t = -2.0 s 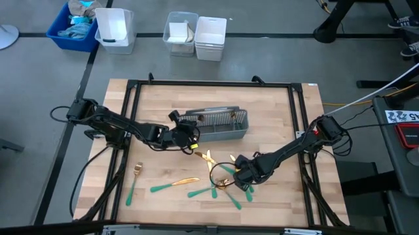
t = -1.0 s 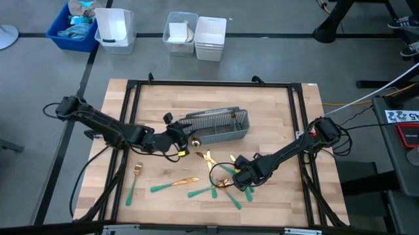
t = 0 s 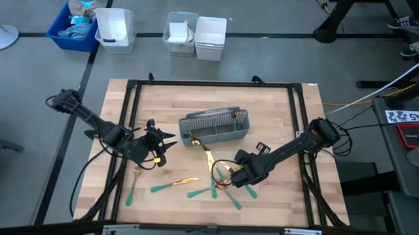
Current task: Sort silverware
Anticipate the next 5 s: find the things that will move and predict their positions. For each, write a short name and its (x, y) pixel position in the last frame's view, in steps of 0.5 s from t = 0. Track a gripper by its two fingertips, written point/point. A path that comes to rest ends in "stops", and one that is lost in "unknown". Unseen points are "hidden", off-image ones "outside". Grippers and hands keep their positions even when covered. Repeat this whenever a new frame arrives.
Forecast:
gold fork with green handle: hidden (245, 138) (245, 123) (243, 122) (241, 124) stops
robot's left gripper: (175, 136)/(177, 141) (174, 137)/(176, 142) (174, 137)/(176, 142) (174, 137)/(176, 142) (175, 142)/(176, 148) (146, 167)/(149, 171) (135, 170)/(139, 173) (133, 174)/(137, 177) (134, 177)/(138, 180) (133, 179)/(137, 181) (137, 181)/(137, 181)
robot's right gripper: (251, 160)/(251, 160) (243, 127)/(243, 127) (246, 112)/(246, 112) (246, 112)/(246, 112) (243, 118)/(245, 118) (241, 119)/(246, 118) (239, 119)/(244, 118) (236, 116)/(241, 115) stops

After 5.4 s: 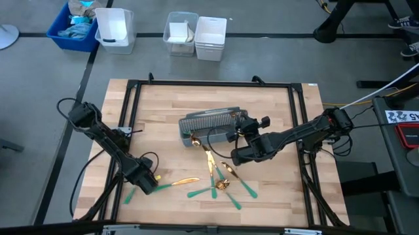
gold fork with green handle: (137, 185) (170, 173) (199, 145) (223, 123) (234, 121) stops
robot's left gripper: (141, 182)/(141, 182) (173, 179)/(173, 179) (210, 142)/(210, 142) (234, 118)/(234, 119) (243, 124)/(243, 126) (242, 122)/(243, 128) (216, 137)/(216, 144) (199, 180)/(197, 186) (195, 191)/(194, 197) stops
robot's right gripper: (238, 114)/(243, 112) (245, 112)/(250, 109) (249, 112)/(254, 109) (253, 108)/(258, 106) (254, 108)/(259, 105) (254, 110)/(259, 107) (251, 119)/(255, 115) (238, 158)/(240, 152) (232, 181)/(234, 176) (227, 193)/(228, 188) (226, 195)/(228, 190)

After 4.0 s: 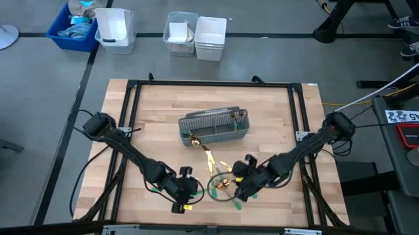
gold fork with green handle: (228, 195) (228, 195) (228, 195) (229, 194) (229, 194) (230, 186) (241, 136) (240, 114) (239, 113) stops
gold spoon with green handle: (209, 189) (209, 189) (209, 189) (209, 190) (210, 198) stops
gold knife with green handle: (211, 174) (211, 174) (211, 174) (210, 175) (204, 178) stops
robot's left gripper: (195, 191)/(194, 197) (196, 191)/(196, 197) (196, 191)/(196, 197) (196, 191)/(196, 197) (196, 190)/(195, 196) (194, 182)/(193, 189) (188, 168)/(189, 174) (187, 161)/(188, 168) (187, 156)/(188, 162) stops
robot's right gripper: (232, 181)/(234, 176) (227, 193)/(228, 188) (226, 195)/(228, 190) (225, 195)/(226, 190) (226, 192)/(226, 192) (229, 175)/(229, 175) (239, 129)/(239, 128) (240, 106)/(240, 106) (240, 106)/(241, 106) (233, 107)/(233, 106) (233, 110)/(234, 109)

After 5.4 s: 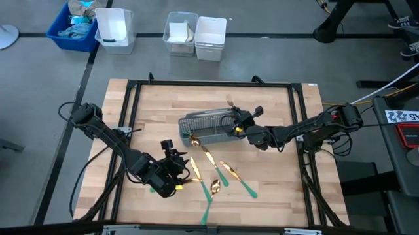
gold fork with green handle: (235, 112) (234, 117) (236, 121) stops
robot's left gripper: (187, 153)/(189, 159) (187, 152)/(188, 158) (186, 153)/(187, 159) (182, 173)/(184, 178) (176, 181)/(177, 187) (173, 181)/(174, 186) (171, 185)/(171, 187) (171, 186)/(171, 187) (171, 186)/(171, 187) (172, 186)/(172, 187) (170, 182)/(171, 187)
robot's right gripper: (233, 109)/(234, 108) (231, 110)/(235, 107) (235, 117)/(239, 113) (233, 149)/(234, 143) (235, 166)/(235, 160) stops

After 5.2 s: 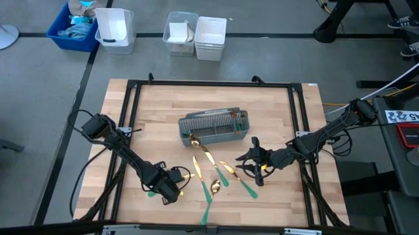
gold knife with green handle: (172, 184) (172, 184) (172, 184) (172, 185) (173, 186) (174, 185) (174, 185) (178, 184) (179, 181) stops
robot's left gripper: (170, 182)/(172, 187) (171, 184)/(171, 185) (171, 184)/(171, 185) (172, 185)/(172, 186) (172, 186)/(173, 187) (172, 184)/(173, 189) (173, 185)/(173, 186) (178, 182)/(178, 183) (179, 180)/(179, 181) stops
robot's right gripper: (236, 166)/(236, 160) (236, 166)/(236, 160) (236, 166)/(236, 160) (236, 166)/(236, 160) (236, 166)/(236, 160) (235, 167)/(235, 161) (224, 175)/(223, 169) (213, 178)/(212, 172) (206, 179)/(206, 173) (207, 178)/(206, 173) (214, 170)/(214, 164)

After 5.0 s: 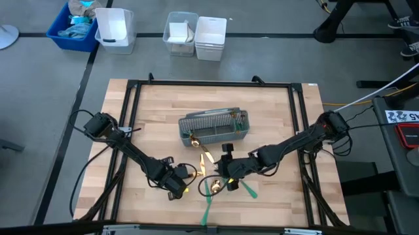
gold spoon with green handle: (192, 137) (192, 137) (192, 137) (192, 137) (192, 137) hidden hidden (192, 127) stops
gold knife with green handle: (180, 179) (184, 174) (192, 171) (199, 167) (208, 163) (221, 151) (221, 136) (217, 122) (212, 127) (209, 131) (209, 132)
robot's left gripper: (178, 179)/(179, 180) (183, 173)/(183, 175) (191, 170)/(192, 171) (199, 167)/(199, 168) (207, 163)/(207, 164) (219, 150)/(219, 151) (227, 126)/(228, 127) (217, 117)/(218, 118) (210, 124)/(211, 126) (208, 127)/(208, 129) (203, 150)/(203, 152)
robot's right gripper: (214, 170)/(214, 164) (224, 158)/(224, 152) (231, 152)/(231, 146) (237, 147)/(237, 141) (244, 139)/(245, 133) (256, 129)/(257, 122) (259, 128)/(260, 122) (259, 128)/(260, 122) (259, 129)/(260, 122) (258, 133)/(259, 127) (246, 156)/(247, 150)

